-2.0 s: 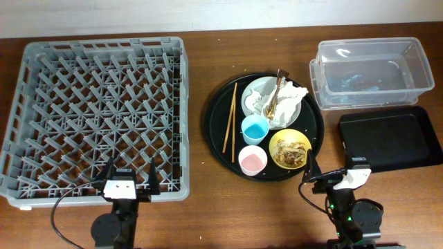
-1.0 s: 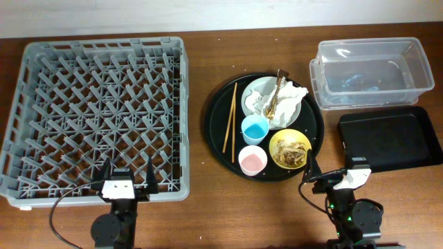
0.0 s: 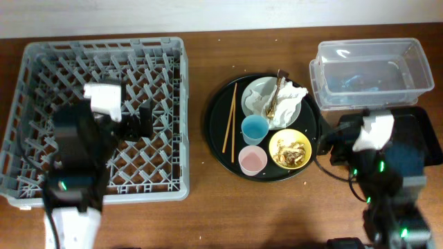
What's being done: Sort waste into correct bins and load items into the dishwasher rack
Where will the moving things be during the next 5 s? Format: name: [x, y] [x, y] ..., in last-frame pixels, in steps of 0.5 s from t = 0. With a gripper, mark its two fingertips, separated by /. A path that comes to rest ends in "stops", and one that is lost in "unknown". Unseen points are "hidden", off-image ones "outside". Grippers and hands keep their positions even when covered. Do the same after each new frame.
crumpled white napkin: [278, 102] [278, 102] [278, 105] [285, 90] [393, 87] [374, 81] stops
gold-brown wrapper: [276, 95] [276, 95] [276, 96] [283, 80] [399, 75] [367, 79] [374, 80] stops
yellow bowl: [290, 149] [290, 149] [290, 149] [290, 149] [290, 149] [290, 149] [290, 149] [290, 149] [291, 148] [298, 143] [314, 130]
food scraps: [290, 153] [290, 153] [290, 153] [290, 153] [290, 153] [290, 153] [290, 153] [290, 153] [291, 153] [298, 147] [314, 134]
robot's left gripper: [109, 97]/[149, 102] [113, 77]/[151, 82] [117, 81]/[153, 84] [117, 81]/[153, 84] [116, 77]/[153, 82] [116, 74]/[153, 78] [116, 78]/[153, 82] [112, 77]/[150, 81] [111, 75]/[149, 78] stops
robot's right gripper: [321, 118]/[362, 115] [275, 72]/[301, 78] [267, 102]/[288, 111] [286, 83]/[286, 83] [405, 75]/[406, 76] [376, 38]/[395, 65] [298, 91]/[329, 96] [263, 143]/[278, 142] [281, 131]/[289, 135] [273, 140]/[280, 143] [284, 129]/[285, 129]

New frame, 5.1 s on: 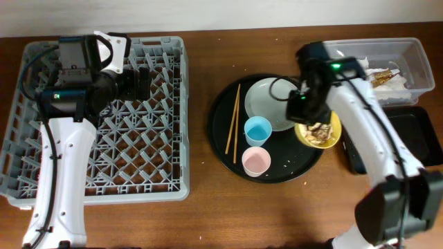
yellow bowl: [318, 127] [384, 118] [382, 115] [379, 112] [352, 123] [306, 144] [293, 148] stops
food scraps: [318, 131] [389, 136] [385, 140] [382, 144] stops
blue cup: [258, 131] [258, 131] [258, 131] [258, 131] [258, 131] [258, 131] [258, 131] [257, 127] [257, 119] [198, 74] [180, 76]
robot's left gripper: [111, 74]/[149, 78] [111, 74]/[149, 78] [111, 74]/[149, 78] [111, 74]/[149, 78] [111, 74]/[149, 78] [111, 74]/[149, 78] [118, 75]/[155, 79] [177, 95]/[206, 98] [175, 94]/[205, 97] [179, 76]/[177, 76] [189, 79]/[186, 78]
robot's right gripper: [298, 121]/[298, 121] [380, 108]/[380, 108] [396, 113]/[396, 113] [398, 110]/[398, 110] [331, 100]/[332, 100] [282, 146]/[283, 146] [277, 118]/[293, 121] [263, 124]/[274, 126] [271, 127]/[271, 127] [214, 68]/[214, 68] [188, 79]/[189, 79]

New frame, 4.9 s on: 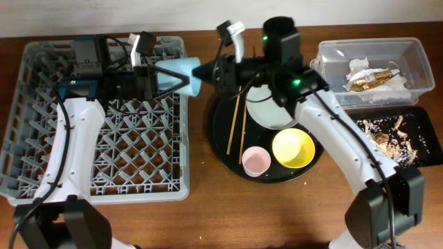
blue cup: [179, 76] [184, 74] [190, 82] [182, 73] [174, 65] [166, 50] [157, 89] [156, 125] [165, 155] stops
robot's left gripper: [190, 80]/[188, 79] [192, 75]/[189, 76] [192, 75]/[189, 76] [192, 76]/[189, 76] [193, 76]/[192, 76] [164, 47]/[172, 48] [125, 38]/[151, 40] [148, 139]/[169, 139] [144, 149]/[178, 149] [147, 99]/[183, 99] [148, 91]/[184, 91]
robot's right gripper: [193, 74]/[193, 74] [201, 72]/[201, 72] [205, 81]/[205, 81] [203, 80]/[203, 80] [202, 81]/[206, 73] [263, 95]/[288, 104] [268, 98]/[293, 106] [268, 99]/[294, 108] [268, 102]/[295, 110] [272, 143]/[287, 144] [270, 155]/[274, 156]

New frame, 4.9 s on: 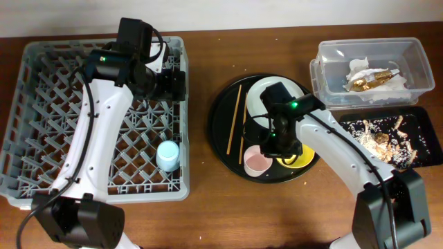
yellow bowl: [293, 148] [293, 148] [293, 148] [293, 148] [293, 148] [293, 148] [293, 148] [293, 148] [293, 148] [293, 149] [266, 139]
pink cup: [258, 160] [257, 160] [250, 119] [228, 79] [204, 75] [182, 69] [164, 102] [166, 120] stops
robot's left gripper: [148, 91]/[184, 91] [148, 91]/[184, 91] [148, 91]/[184, 91] [193, 67]/[193, 67] [208, 72]/[207, 74] [202, 68]/[201, 70] [139, 99]/[161, 101] [147, 113]/[174, 117] [159, 80]/[192, 82] [257, 124]/[281, 139] [272, 145]/[272, 145]
robot's right gripper: [270, 155]/[275, 156] [269, 158]/[275, 158] [269, 157]/[269, 157] [247, 71]/[247, 70] [218, 74]/[218, 74] [226, 74]/[235, 73] [264, 103]/[292, 111] [266, 105]/[294, 113] [290, 121]/[316, 125] [353, 116]/[386, 137] [352, 117]/[386, 137]

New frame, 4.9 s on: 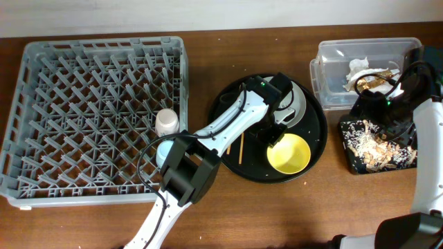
yellow bowl: [289, 154] [177, 79] [121, 40] [145, 53] [163, 75] [167, 79] stops
pale grey plate: [276, 103] [276, 103] [276, 103] [276, 103] [276, 103] [276, 103] [276, 103] [251, 77] [226, 51] hidden hidden
robot's left gripper: [271, 144]/[275, 145] [165, 49]/[165, 49] [125, 43]/[125, 43] [139, 52]/[139, 52] [159, 60]/[175, 69] [213, 61]/[241, 68] [249, 111]/[265, 111] [256, 113]/[256, 113] [212, 56]/[212, 56] [104, 72]/[104, 72] [91, 66]/[91, 66]
robot's right gripper: [352, 117]/[386, 137] [353, 112]/[387, 132] [354, 109]/[388, 128] [354, 109]/[388, 129] [354, 109]/[388, 129] [354, 109]/[388, 129] [354, 110]/[388, 130] [354, 110]/[388, 130] [354, 110]/[388, 129] [354, 107]/[388, 127] [354, 106]/[388, 125]

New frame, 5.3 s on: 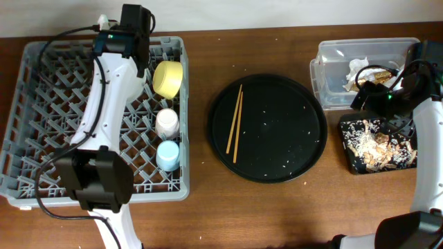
pale grey plate: [126, 75] [100, 75] [96, 75] [100, 79] [100, 50] [112, 54] [122, 59] [131, 65] stops
robot's left gripper: [96, 68]/[101, 68] [88, 77]/[92, 77] [50, 86]/[73, 74] [75, 92]/[76, 92] [60, 50]/[60, 50] [84, 38]/[84, 38] [108, 49]/[108, 49] [96, 27]/[136, 31] [218, 103]/[241, 111] [223, 121]/[236, 126] [229, 128]/[229, 128]

